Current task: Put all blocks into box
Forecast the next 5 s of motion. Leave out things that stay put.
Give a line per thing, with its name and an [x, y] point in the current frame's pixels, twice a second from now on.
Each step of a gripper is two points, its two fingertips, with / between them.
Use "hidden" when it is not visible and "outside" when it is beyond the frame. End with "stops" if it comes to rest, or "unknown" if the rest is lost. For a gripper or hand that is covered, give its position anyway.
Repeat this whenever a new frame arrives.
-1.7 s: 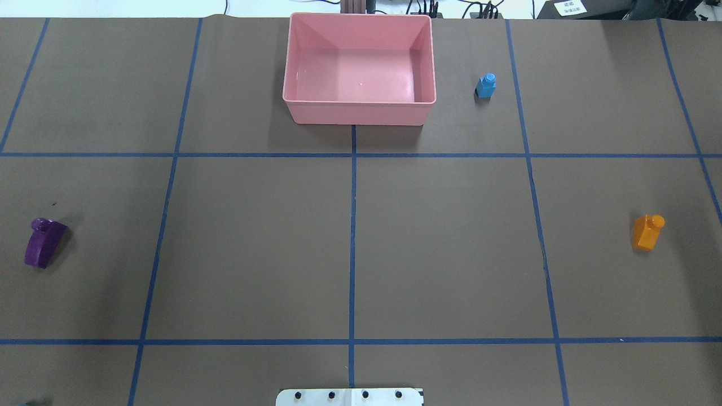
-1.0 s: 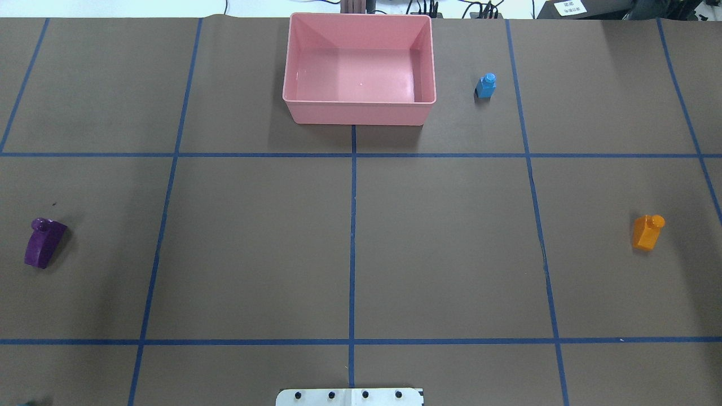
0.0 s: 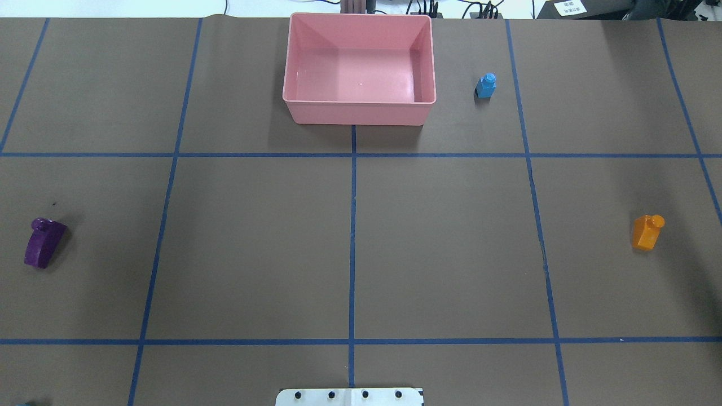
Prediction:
orange block: [648, 232] [648, 232] [648, 232] [645, 230] [640, 226] [590, 150] [520, 88] [435, 56] [375, 72] [362, 88] [360, 89]
robot's left gripper: outside outside outside outside outside outside outside outside outside outside/[12, 134] [7, 187]/[41, 204]
robot's right gripper: [719, 172]/outside [623, 198]/[664, 200] [630, 224]/[670, 227] [628, 228]/[656, 230] [627, 223]/[641, 224] [591, 147]/[605, 149] [502, 57]/[515, 61] [403, 28]/[417, 33] [373, 59]/[399, 66] [381, 48]/[420, 56] [415, 19]/[457, 27]

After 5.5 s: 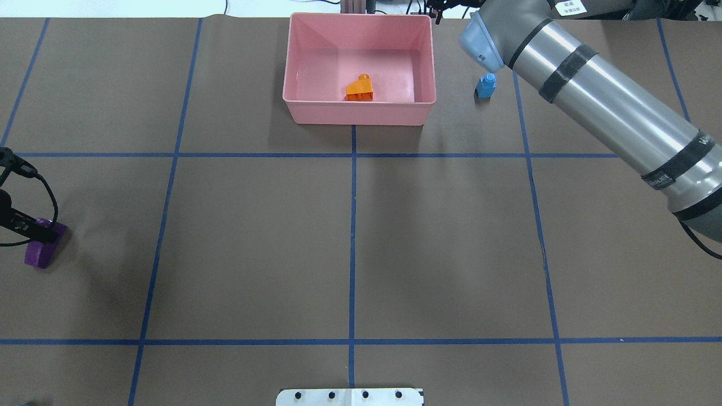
purple block: [44, 242] [43, 239] [79, 206] [138, 151] [221, 92] [308, 49] [320, 72] [320, 78] [320, 84] stops
small blue block: [485, 86] [485, 86] [485, 86] [485, 86] [485, 86] [485, 86] [485, 86] [485, 86] [485, 86] [487, 79] [487, 68]
robot's left gripper: [24, 219]/[56, 237] [39, 227]/[52, 234] [70, 200]/[82, 207] [150, 121]/[165, 123] [256, 42]/[272, 39] [303, 41]/[318, 39] [312, 60]/[328, 58] [303, 58]/[340, 58] [304, 58]/[344, 59] [308, 61]/[348, 62] [310, 64]/[349, 65]
robot's right gripper: [437, 23]/[480, 30] [439, 29]/[481, 36] [443, 27]/[485, 33] [452, 32]/[493, 37] [461, 39]/[501, 43] [464, 42]/[504, 47] [465, 46]/[505, 51] [475, 63]/[514, 66] [471, 91]/[506, 91] [473, 93]/[497, 93] [475, 72]/[489, 72]

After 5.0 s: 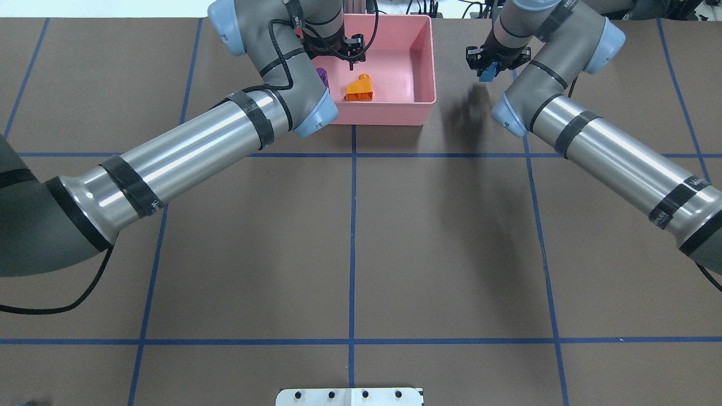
small blue block: [489, 70] [460, 35] [429, 7] [414, 8] [394, 54] stops
robot's left gripper: [310, 64]/[349, 65] [312, 65]/[352, 66] [306, 60]/[346, 64] [272, 49]/[310, 55] [221, 45]/[258, 49] [143, 83]/[178, 85] [51, 167]/[87, 174] outside/[7, 284] outside outside outside
robot's right gripper: [476, 73]/[489, 73] [449, 40]/[463, 43] [414, 1]/[427, 8] [402, 9]/[418, 17] [400, 4]/[439, 16] outside/[486, 1] [557, 38]/[604, 39] [667, 133]/[718, 131] [720, 196]/outside outside outside

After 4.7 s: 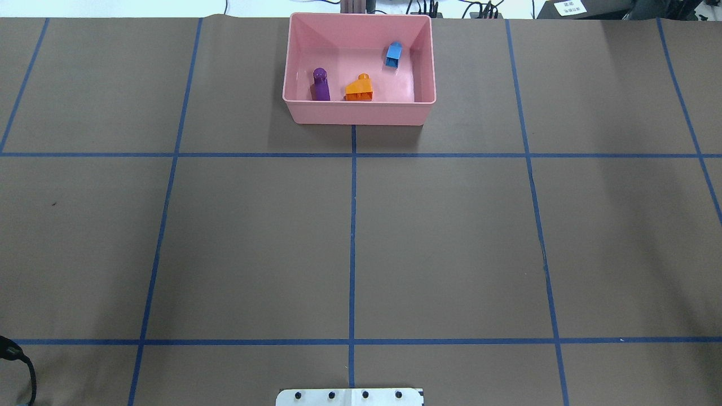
long blue block: hidden hidden [30, 405] [54, 381] [113, 299] [206, 175] [287, 81] [319, 41] [324, 39] [342, 74] [342, 74]
robot's left gripper: outside outside outside [48, 380]/[62, 386] [118, 267]/[133, 269] [198, 156]/[213, 155] [279, 58]/[296, 54] [306, 27]/[322, 22] [312, 24]/[333, 17] [312, 30]/[352, 18] [288, 48]/[327, 45]
robot's right gripper: outside outside outside [708, 192]/outside [676, 164]/[721, 160] [652, 144]/[695, 141] [640, 133]/[682, 130] [639, 133]/[681, 130] [641, 135]/[683, 132] [674, 169]/[718, 166] outside

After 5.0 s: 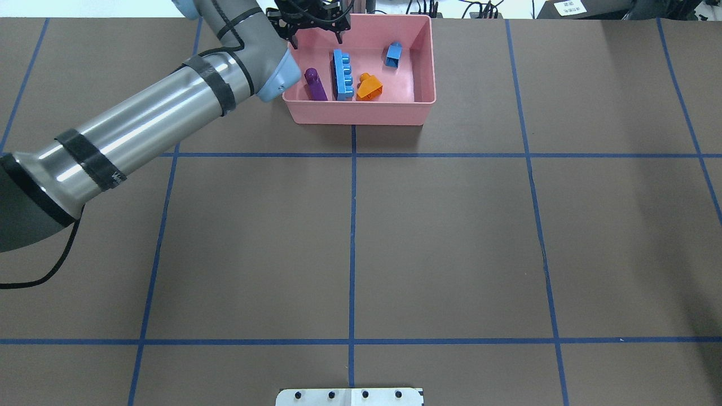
green block: hidden hidden hidden hidden hidden hidden hidden [685, 68] [547, 42] [464, 29] [406, 40]
robot's left gripper: [290, 47]/[330, 44] [223, 53]/[261, 59] [204, 57]/[241, 65] [202, 62]/[239, 70] [203, 63]/[240, 71] [204, 63]/[241, 71] [205, 61]/[242, 69] [206, 62]/[244, 69] [209, 61]/[246, 68] [215, 59]/[253, 65] [220, 56]/[258, 63]
robot's right gripper: outside outside outside outside outside outside outside [674, 54]/[688, 57] [541, 30]/[557, 34] [445, 14]/[459, 18] [394, 25]/[417, 32]

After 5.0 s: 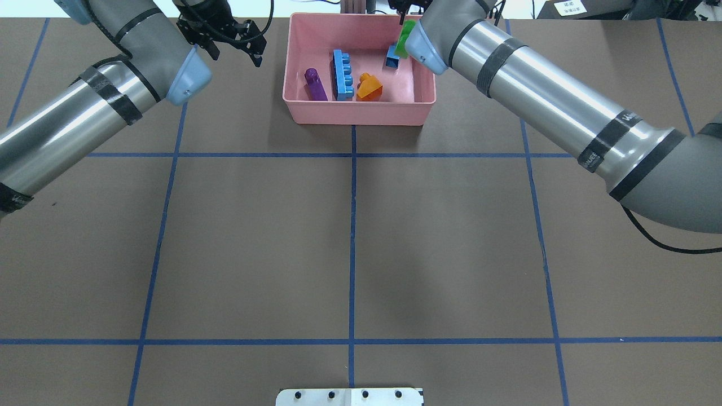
green block: [407, 38] [384, 74] stops
robot's left gripper: [220, 56]/[258, 63] [220, 56]/[258, 63] [182, 31]/[221, 41] outside/[88, 11] outside outside outside outside outside stops
robot's right gripper: [397, 25]/[416, 31] [392, 20]/[430, 31] [451, 12]/[491, 16] [567, 37]/[610, 35] [707, 117]/outside outside outside outside outside outside outside

